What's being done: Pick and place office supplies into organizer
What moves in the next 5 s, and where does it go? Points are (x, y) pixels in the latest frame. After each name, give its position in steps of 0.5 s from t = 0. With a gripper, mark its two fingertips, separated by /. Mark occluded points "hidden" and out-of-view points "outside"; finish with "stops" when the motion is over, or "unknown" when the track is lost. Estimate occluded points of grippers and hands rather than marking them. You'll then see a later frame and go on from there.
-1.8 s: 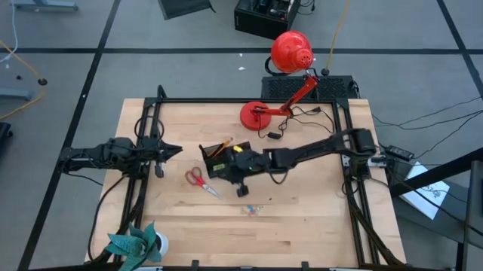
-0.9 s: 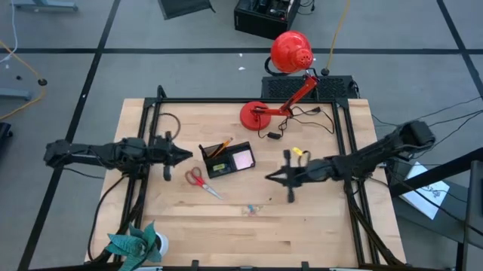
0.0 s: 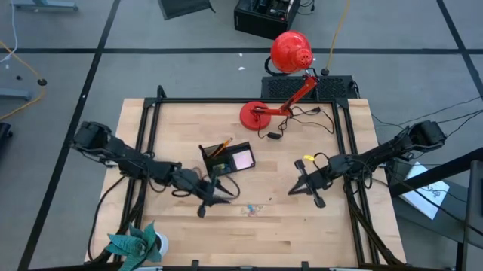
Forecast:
robot's left gripper: (233, 195)/(231, 202) (236, 197)/(233, 203) (236, 194)/(234, 202) (241, 207)/(240, 214) (243, 216)/(239, 222) (248, 206)/(244, 213) (244, 210)/(241, 217) (246, 212)/(243, 219) (245, 211)/(242, 217) (245, 212)/(245, 212) (240, 204)/(240, 204)

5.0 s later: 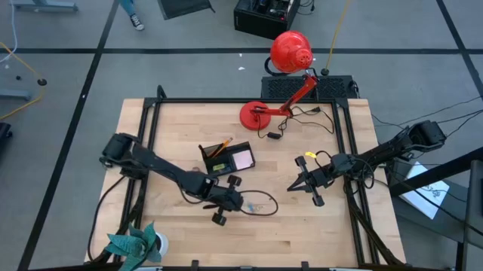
robot's left gripper: (240, 204)/(240, 204) (223, 179)/(223, 180) (220, 165)/(220, 165) (221, 164)/(221, 169) (240, 184)/(239, 190) (249, 199)/(247, 205) (254, 196)/(252, 202) (256, 196)/(253, 202) (248, 200)/(246, 206) (236, 207)/(234, 213) (247, 207)/(245, 213)

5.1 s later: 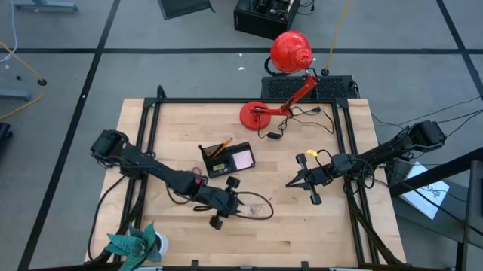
robot's left gripper: (244, 205)/(241, 212) (239, 214)/(234, 218) (236, 215)/(230, 218) (240, 210)/(235, 214) (237, 215)/(231, 218) (234, 215)/(229, 218) (232, 220)/(229, 221) (236, 218)/(233, 219) (234, 183)/(233, 185) (224, 164)/(223, 167) (223, 164)/(222, 169)

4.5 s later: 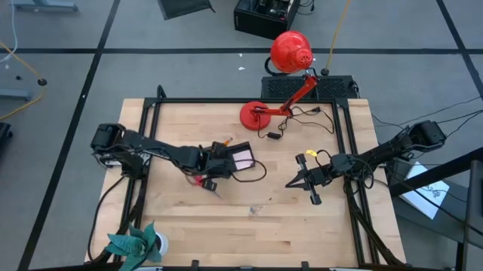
robot's left gripper: (224, 164)/(223, 167) (223, 164)/(222, 169) (222, 160)/(220, 168) (233, 176)/(230, 185) (242, 208)/(238, 216) (246, 208)/(243, 218) (263, 206)/(261, 215) (260, 203)/(258, 211) (250, 210)/(248, 218) (239, 219)/(236, 227) (240, 214)/(236, 222)

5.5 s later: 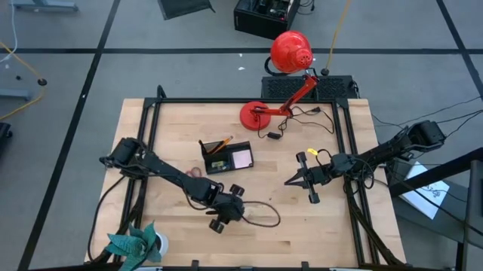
robot's left gripper: (240, 211)/(236, 219) (240, 210)/(235, 218) (239, 207)/(234, 214) (240, 207)/(234, 214) (237, 209)/(235, 213) (239, 207)/(237, 210) (237, 185)/(236, 188) (223, 160)/(223, 163) (221, 159)/(221, 162) (217, 160)/(217, 163) (220, 162)/(220, 165)

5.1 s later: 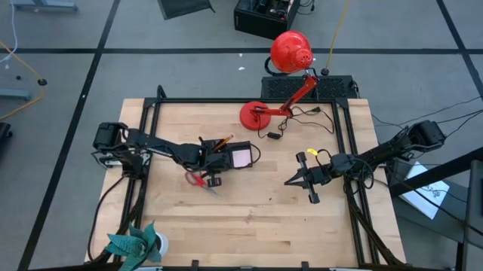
robot's left gripper: (220, 162)/(221, 165) (220, 158)/(221, 166) (230, 170)/(229, 174) (233, 203)/(233, 203) (204, 172)/(204, 172) (196, 170)/(196, 170) (196, 166)/(196, 166) (194, 163)/(194, 165) stops
robot's right gripper: (284, 183)/(284, 183) (284, 183)/(284, 183) (284, 183)/(284, 183) (284, 183)/(284, 183) (285, 186)/(285, 186) (285, 187)/(285, 186) (281, 193)/(281, 193) (261, 215)/(261, 215) (257, 226)/(256, 224) (249, 224)/(246, 216) (250, 222)/(246, 215)

